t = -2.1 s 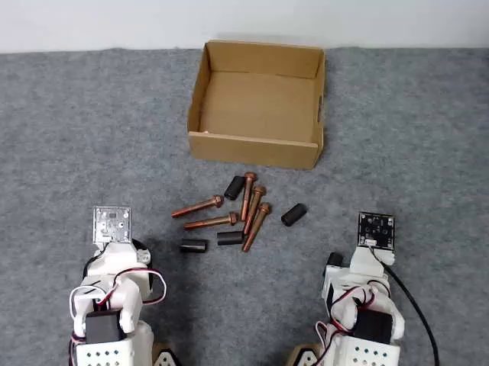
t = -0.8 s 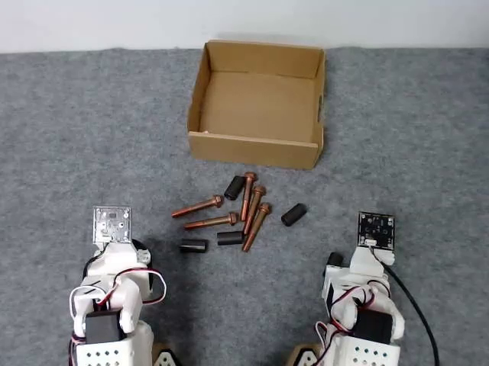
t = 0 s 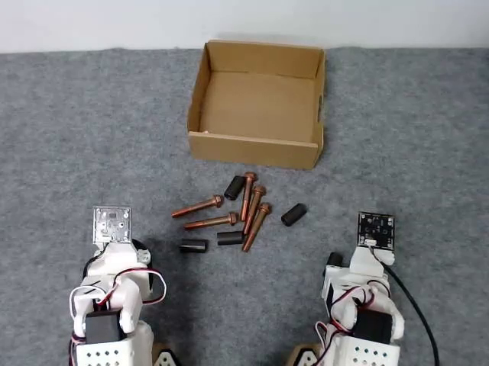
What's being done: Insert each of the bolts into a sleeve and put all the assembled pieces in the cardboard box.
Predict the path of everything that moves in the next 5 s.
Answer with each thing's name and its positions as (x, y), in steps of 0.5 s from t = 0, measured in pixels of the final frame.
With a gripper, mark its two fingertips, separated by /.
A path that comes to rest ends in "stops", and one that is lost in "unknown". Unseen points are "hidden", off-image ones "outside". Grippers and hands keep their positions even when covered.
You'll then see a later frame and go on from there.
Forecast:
black sleeve: (293, 214) (293, 214) (293, 214) (293, 214) (293, 214) (293, 214) (293, 214) (296, 217) (305, 223) (316, 230) hidden
right gripper: (339, 265)/(345, 266) (332, 252)/(339, 253) (325, 239)/(333, 239) (315, 225)/(327, 227) (298, 211)/(320, 220) (284, 212)/(307, 220) (284, 212)/(304, 221) (289, 214)/(304, 223) (302, 217)/(312, 227) (318, 227)/(327, 237) (338, 251)/(348, 260)

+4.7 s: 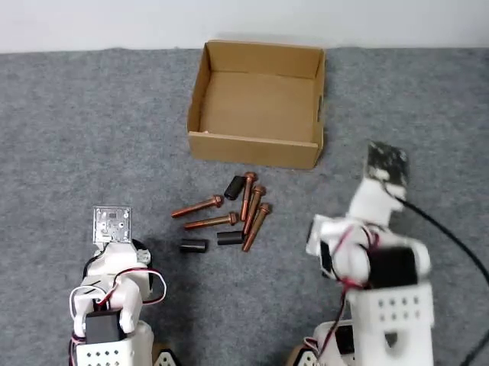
black sleeve: hidden hidden hidden hidden hidden hidden hidden hidden hidden (307, 234) (270, 233)
copper bolt: (198, 207) (198, 207) (198, 207) (198, 207) (198, 207) (198, 207) (198, 207) hidden hidden hidden (144, 213)
left gripper: (128, 242)/(134, 242) (128, 242)/(134, 242) (121, 220)/(128, 220) (128, 212)/(138, 213) (150, 203)/(164, 210) (180, 197)/(196, 211) (196, 197)/(206, 211) (183, 195)/(192, 207) (171, 193)/(179, 202) (157, 202)/(165, 208) (142, 207)/(155, 209)
right gripper: (325, 241)/(335, 249) (349, 260)/(358, 270) (349, 262)/(358, 271) (343, 257)/(353, 266) (328, 254)/(340, 259) (322, 251)/(335, 255) (322, 251)/(335, 255) (323, 249)/(336, 252) (323, 248)/(337, 249) (307, 242)/(324, 241) (261, 238)/(278, 232)

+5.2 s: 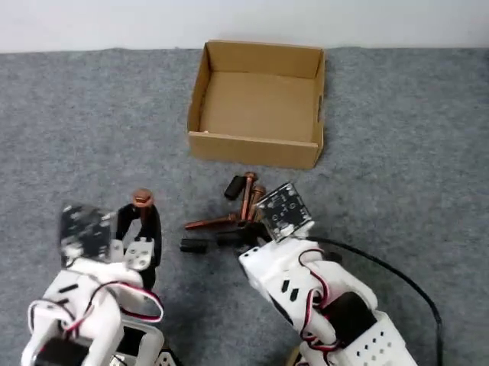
black sleeve: (245, 232) (223, 240) (210, 242) (209, 242) (212, 243) (212, 243) (211, 243) (224, 229) (265, 189) (287, 136) (273, 92)
copper bolt: (144, 213) (169, 217) (183, 214) (188, 212) (192, 213) (199, 219) (206, 235) (224, 228) (265, 189) (287, 136) (273, 92)
left gripper: (136, 205)/(151, 206) (158, 208)/(171, 206) (172, 206)/(185, 202) (177, 203)/(190, 199) (180, 202)/(193, 200) (188, 208)/(204, 210) (193, 221)/(218, 240) (181, 218)/(204, 236) (153, 214)/(164, 215) (140, 215)/(145, 213) (141, 221)/(146, 220)
right gripper: (238, 238)/(253, 229) (215, 246)/(232, 236) (202, 248)/(219, 238) (201, 248)/(218, 238) (204, 249)/(221, 238) (205, 249)/(221, 238) (205, 249)/(221, 238) (217, 233)/(235, 223) (253, 191)/(274, 187) (274, 137)/(295, 138) (262, 96)/(281, 94)

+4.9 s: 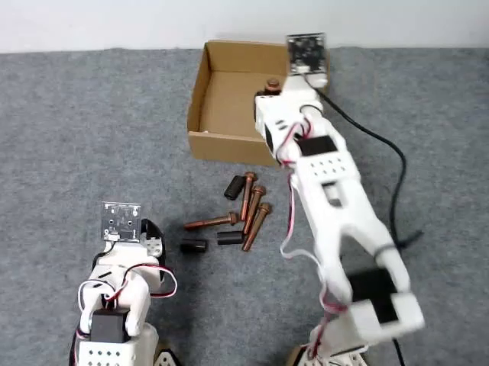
black sleeve: (273, 92) hidden hidden hidden (284, 111) stops
copper bolt: (273, 92) hidden hidden hidden (284, 112) stops
right gripper: (261, 94)/(280, 93) (265, 103)/(284, 100) (270, 113)/(287, 106) (270, 119)/(291, 112) (278, 138)/(301, 134) (295, 219)/(316, 219) (299, 259)/(322, 260) (316, 261)/(344, 265) (317, 263)/(344, 268) (320, 265)/(341, 268) (321, 253)/(338, 256)

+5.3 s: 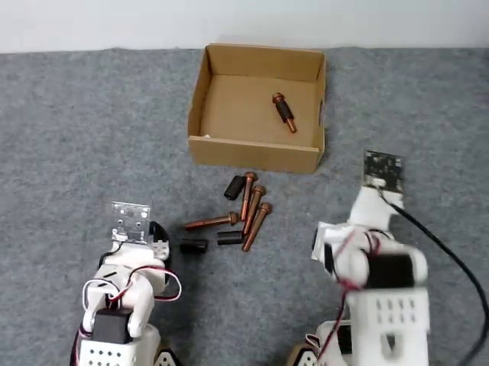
black sleeve: hidden hidden hidden (333, 239) (333, 239) (333, 239) (333, 239) (333, 239) (333, 239) (311, 241) (281, 247)
copper bolt: (212, 222) (212, 222) (212, 222) (212, 222) (212, 222) (212, 222) (213, 220) (208, 204) hidden (176, 212) (187, 214)
left gripper: (148, 222)/(154, 222) (160, 219)/(167, 220) (172, 216)/(179, 218) (184, 213)/(192, 218) (196, 210)/(206, 219) (208, 208)/(220, 221) (214, 211)/(222, 223) (210, 197)/(216, 206) (191, 201)/(199, 209) (175, 205)/(186, 210) (181, 206)/(193, 207)
right gripper: (321, 235)/(336, 238) (321, 236)/(338, 238) (322, 237)/(340, 238) (322, 237)/(342, 239) (322, 238)/(342, 239) (322, 238)/(342, 239) (322, 238)/(342, 239) (322, 238)/(342, 239) (322, 238)/(342, 239) (300, 242)/(320, 241) (271, 249)/(290, 244)

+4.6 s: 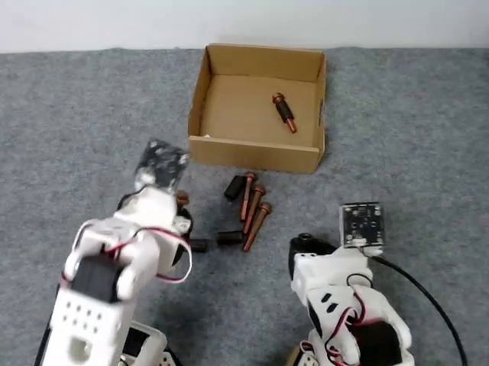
black sleeve: (306, 242) (275, 248) (244, 254) (234, 252) (234, 251) (237, 251) (239, 250) (239, 248) (249, 239) (291, 214) (310, 153)
copper bolt: (176, 212) (190, 214) (203, 217) (210, 219) (217, 221) (222, 224) (227, 227) (233, 236) (248, 236) (291, 212) (310, 152)
left gripper: (172, 205)/(184, 209) (183, 206)/(195, 207) (193, 207)/(206, 204) (199, 209)/(213, 206) (207, 210)/(220, 207) (212, 212)/(226, 210) (215, 216)/(232, 216) (216, 224)/(243, 232) (205, 225)/(233, 236) (157, 214)/(163, 214) (147, 225)/(154, 226)
right gripper: (295, 242)/(315, 242) (265, 250)/(284, 245) (234, 258)/(253, 248) (226, 256)/(243, 245) (225, 256)/(243, 244) (227, 256)/(245, 243) (230, 256)/(247, 240) (231, 253)/(248, 236) (241, 242)/(259, 227) (282, 211)/(303, 207) (298, 150)/(320, 151)

